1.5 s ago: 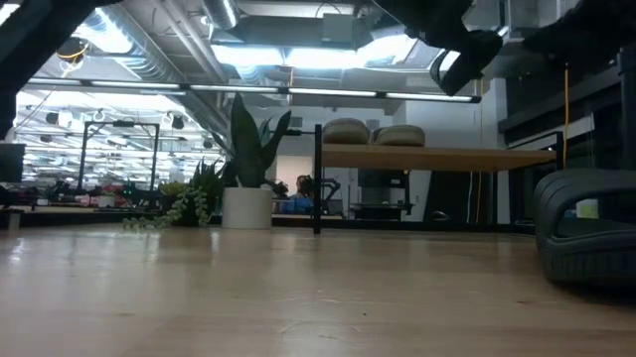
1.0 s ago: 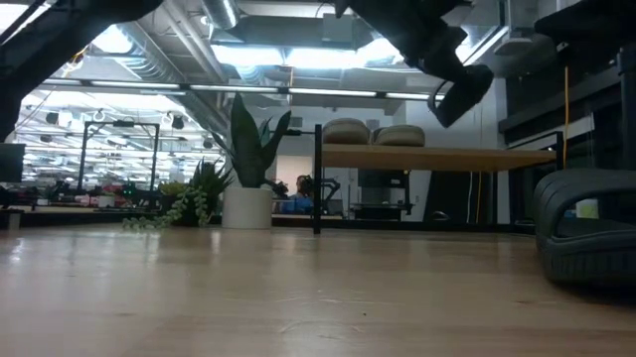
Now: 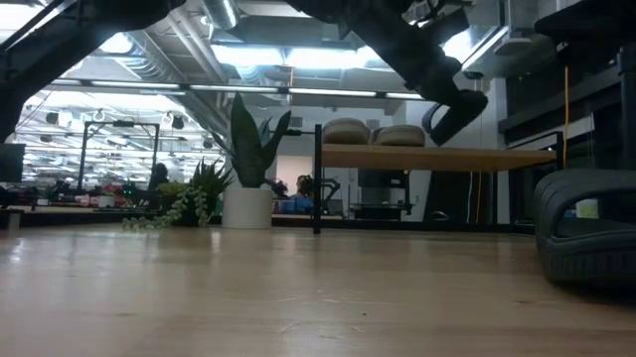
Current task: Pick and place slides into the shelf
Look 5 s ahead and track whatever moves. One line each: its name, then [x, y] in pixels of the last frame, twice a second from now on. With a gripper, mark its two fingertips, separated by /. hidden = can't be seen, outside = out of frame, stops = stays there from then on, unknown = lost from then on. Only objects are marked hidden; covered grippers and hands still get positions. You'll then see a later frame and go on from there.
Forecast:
black slide sandal: [455, 117] [456, 119] [457, 121] [458, 123] [460, 129] stops
robot's left gripper: [464, 104]/[464, 104] [459, 106]/[460, 107] [457, 107]/[459, 109] [458, 102]/[462, 105] [458, 101]/[465, 104] [456, 64]/[461, 69] [414, 6]/[414, 6] [371, 45]/[371, 45] [402, 80]/[402, 80] [380, 66]/[380, 66] [315, 59]/[315, 59]
robot's right gripper: [543, 20]/[542, 20] [543, 20]/[543, 20] [543, 19]/[542, 20] [559, 7]/[554, 11] [561, 5]/[556, 10] [561, 6]/[556, 10] [552, 9]/[549, 11] [518, 7]/[517, 8] [507, 24]/[506, 25] [494, 41]/[492, 42] [467, 65]/[465, 67]

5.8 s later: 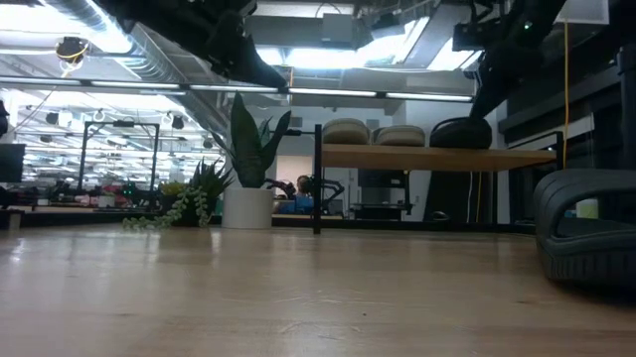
black slide sandal: [461, 133] [461, 134] [462, 134] [461, 135] [458, 135] [456, 136] [450, 133] stops
robot's right gripper: [473, 121]/[473, 120] [469, 133]/[467, 131] [473, 133]/[473, 132] [475, 132]/[474, 131] [476, 135]/[475, 134] [473, 136]/[472, 135] [466, 127]/[465, 126] [466, 126]/[464, 126] [466, 129]/[464, 128] [466, 129]/[459, 125] [467, 129]/[458, 124]

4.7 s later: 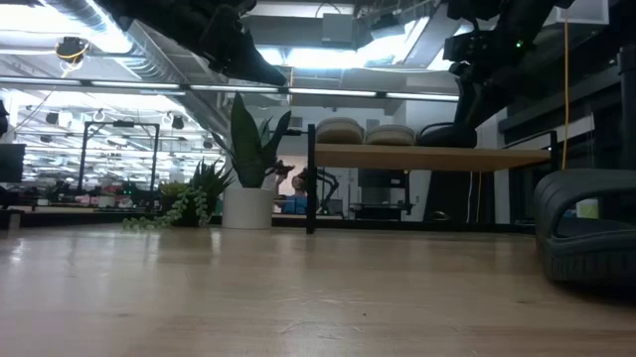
robot's left gripper: [284, 83]/[284, 83] [284, 83]/[284, 83] [284, 83]/[284, 83] [284, 78]/[284, 78] [284, 70]/[284, 70] [282, 75]/[282, 75] [279, 73]/[279, 73] [275, 71]/[275, 71] [275, 71]/[275, 71] stops
robot's right gripper: [467, 130]/[458, 125] [461, 114]/[454, 109] [458, 76]/[457, 76] [486, 47]/[486, 47] [537, 38]/[536, 38] [584, 14]/[584, 14] outside outside outside outside outside

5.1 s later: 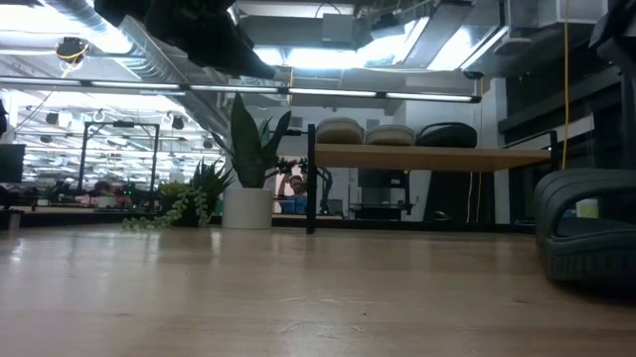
black slide sandal: [590, 229] [590, 229] [590, 228] [594, 207] [571, 171] [509, 111] [446, 52] [429, 27] [470, 29] [491, 43] [497, 68]
robot's right gripper: outside outside outside outside outside outside outside outside outside outside [532, 50]/[530, 49]

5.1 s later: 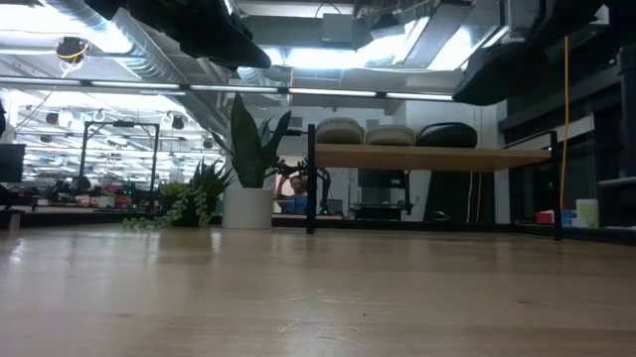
black slide sandal: [498, 73] [506, 85] [513, 104] [511, 116] [507, 125] [506, 129] [506, 132] stops
robot's right gripper: [531, 54]/[530, 53] [531, 67]/[530, 66] [538, 91]/[536, 90] [528, 106]/[526, 105] [524, 114]/[523, 113] [524, 119]/[522, 119] [521, 126]/[518, 125] [516, 127]/[510, 124] [518, 128]/[508, 123] [505, 99]/[499, 97] [508, 62]/[507, 62]

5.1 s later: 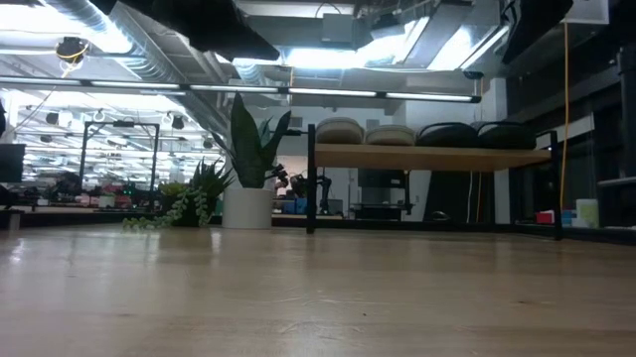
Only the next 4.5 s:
robot's left gripper: [277, 60]/[277, 60] [267, 77]/[267, 77] [236, 77]/[236, 77] [204, 76]/[204, 76] [185, 87]/[185, 87] [175, 94]/[175, 94] [172, 104]/[172, 104] [172, 104]/[172, 104] [181, 109]/[181, 109] [182, 113]/[182, 113]
robot's right gripper: [508, 59]/[508, 59] [510, 96]/[510, 96] [484, 114]/[484, 114] [476, 68]/[476, 68] [474, 64]/[474, 64] [490, 55]/[490, 55] [498, 71]/[498, 71] [494, 93]/[494, 93] [495, 103]/[495, 103] [497, 110]/[496, 110]

